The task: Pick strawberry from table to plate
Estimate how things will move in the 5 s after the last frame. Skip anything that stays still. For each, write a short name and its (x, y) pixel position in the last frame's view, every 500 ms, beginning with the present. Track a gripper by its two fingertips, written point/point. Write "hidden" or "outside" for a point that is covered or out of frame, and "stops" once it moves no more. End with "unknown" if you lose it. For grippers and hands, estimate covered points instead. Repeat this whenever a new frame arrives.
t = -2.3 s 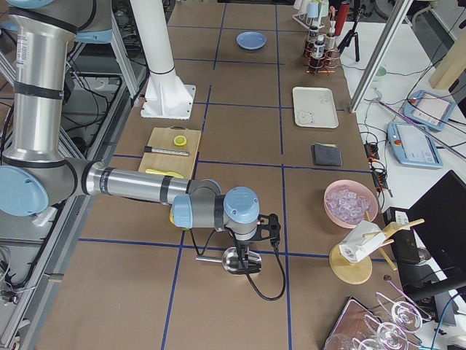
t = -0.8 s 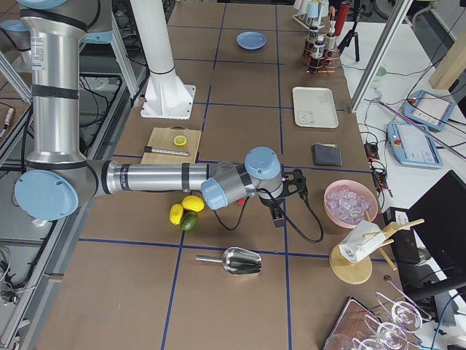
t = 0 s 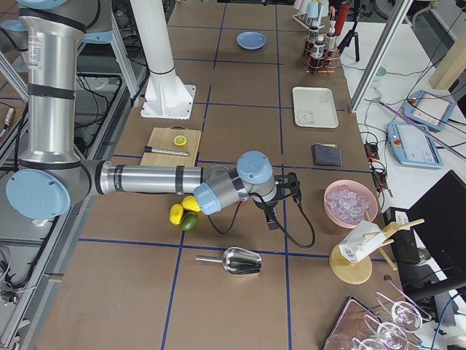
blue plate: (251, 40) (251, 40) (251, 40) (252, 41) (253, 41) (254, 44) (251, 62) (249, 80) (246, 98) (244, 101) (243, 102)
robot's left gripper: (269, 4)/(262, 9) (258, 20)/(256, 22) (253, 29)/(251, 32) (251, 34)/(249, 37) (251, 37)/(251, 37) (256, 38)/(256, 39) (258, 61)/(258, 61) (249, 84)/(249, 84) (245, 90)/(245, 90) (244, 90)/(243, 93) (257, 69)/(253, 75)
robot's right gripper: (269, 200)/(274, 224) (264, 204)/(268, 229) (259, 208)/(263, 232) (257, 209)/(261, 234) (257, 209)/(261, 233) (255, 210)/(259, 234) (253, 211)/(257, 236) (252, 213)/(255, 238) (252, 214)/(255, 239) (252, 214)/(255, 238) (258, 200)/(264, 224)

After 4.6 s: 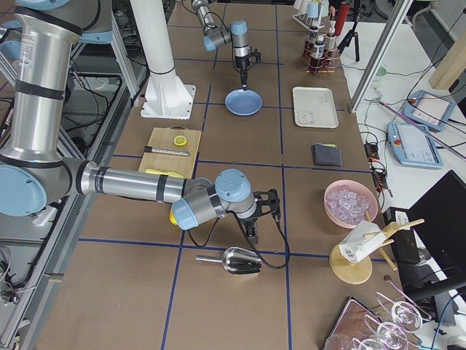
small red strawberry: hidden hidden (240, 201) (240, 201) (240, 201) (240, 201) (240, 201) (240, 201) (240, 201) (241, 191) (242, 178)
robot's left gripper: (244, 89)/(243, 92) (264, 58)/(260, 65) (290, 6)/(283, 15) outside/(271, 0) outside/(258, 2) stops
robot's right gripper: (253, 212)/(256, 237) (260, 195)/(267, 218) (263, 170)/(271, 191) (256, 144)/(262, 162) (245, 149)/(250, 165) (238, 173)/(244, 189) (236, 188)/(242, 203) (239, 194)/(244, 206) (239, 195)/(244, 207) (241, 197)/(243, 203) (245, 174)/(246, 178)

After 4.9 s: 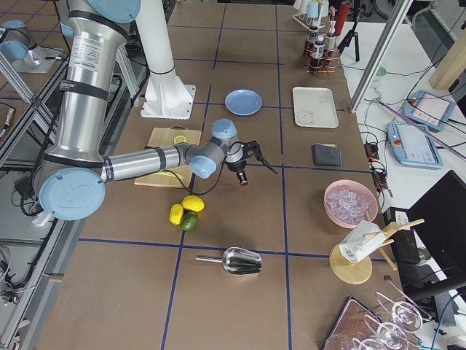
small red strawberry: (242, 183) (242, 149) (242, 115) (242, 100) (244, 101) (245, 103) stops
robot's right gripper: (244, 180)/(245, 184) (254, 132)/(255, 136) (247, 101)/(247, 104) (242, 95)/(242, 98) (243, 98)/(243, 101) (245, 100)/(245, 102) (244, 97)/(244, 103) (257, 89)/(257, 100) (279, 110)/(285, 124) (278, 170)/(284, 189) (249, 214)/(251, 237)

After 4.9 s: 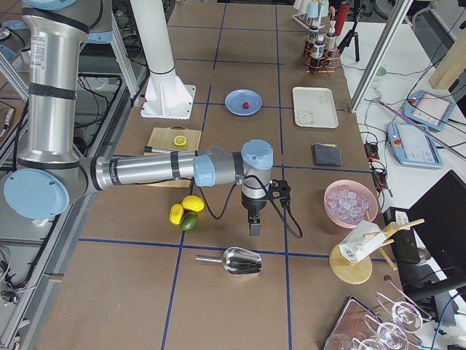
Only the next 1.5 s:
robot's right gripper: (251, 211)/(253, 233) (241, 221)/(242, 245) stops

